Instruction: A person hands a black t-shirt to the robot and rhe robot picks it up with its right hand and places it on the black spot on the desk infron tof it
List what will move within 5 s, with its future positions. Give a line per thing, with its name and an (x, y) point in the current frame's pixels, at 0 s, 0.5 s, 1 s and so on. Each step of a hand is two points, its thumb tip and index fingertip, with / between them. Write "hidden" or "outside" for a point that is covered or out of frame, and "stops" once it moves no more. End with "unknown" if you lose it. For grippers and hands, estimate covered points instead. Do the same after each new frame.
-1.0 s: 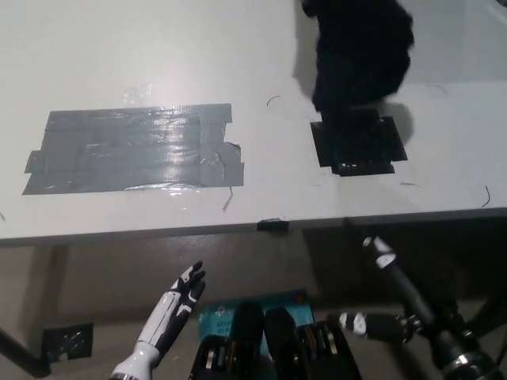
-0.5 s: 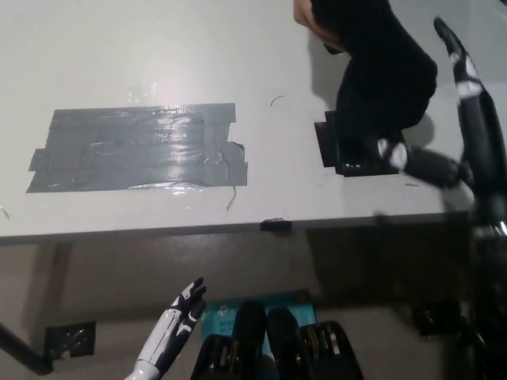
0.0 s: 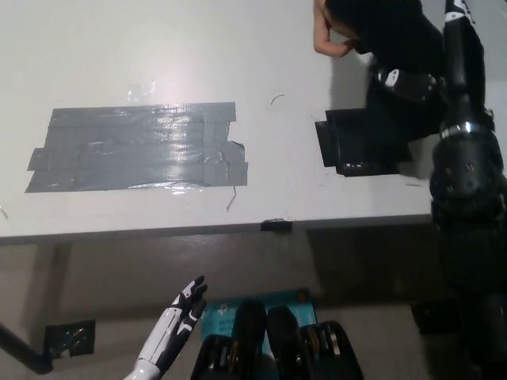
black t-shirt: (400, 62) (414, 51) (423, 40) (405, 56) (329, 136) (327, 141) (331, 151) stops
left robot hand: (205, 300)/(203, 276) (207, 292)/(207, 268) (209, 290)/(208, 266) (210, 289)/(210, 264) (211, 289)/(211, 264) (211, 290)/(210, 264) (211, 291)/(210, 266) (211, 291)/(210, 267) (212, 291)/(211, 267) (211, 315)/(209, 293) (208, 332)/(206, 311)
right robot hand: (371, 70)/(446, 0) (391, 59)/(425, 0) (403, 45)/(444, 0) (401, 66)/(426, 24) (344, 166)/(334, 85) (341, 169)/(326, 100) (358, 129)/(361, 32) (386, 119)/(416, 0) (353, 295)/(381, 215) (344, 359)/(361, 280) (349, 378)/(360, 306)
human hand: (358, 38)/(352, 44) (381, 39)/(369, 50) (375, 39)/(358, 44) outside outside outside outside outside outside outside outside

